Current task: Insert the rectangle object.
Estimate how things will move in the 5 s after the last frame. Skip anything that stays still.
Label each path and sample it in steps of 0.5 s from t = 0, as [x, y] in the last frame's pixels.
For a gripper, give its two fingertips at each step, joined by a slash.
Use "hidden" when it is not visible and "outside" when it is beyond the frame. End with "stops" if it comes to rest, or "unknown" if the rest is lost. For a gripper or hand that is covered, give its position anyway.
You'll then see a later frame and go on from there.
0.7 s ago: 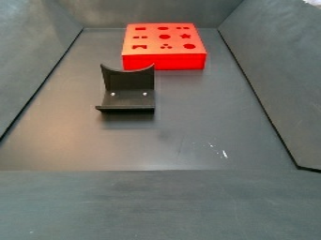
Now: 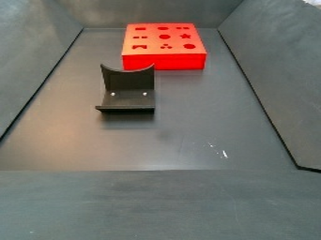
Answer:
purple rectangular peg: hidden hidden [140, 2] [135, 5] [136, 7] [139, 9] [142, 11] [139, 13] [138, 14] [140, 14] [142, 17]
robot gripper: outside outside outside outside outside outside [134, 2]/[149, 2] [132, 4]/[146, 4] [131, 6]/[145, 6] [132, 6]/[146, 6] [135, 9]/[148, 9]

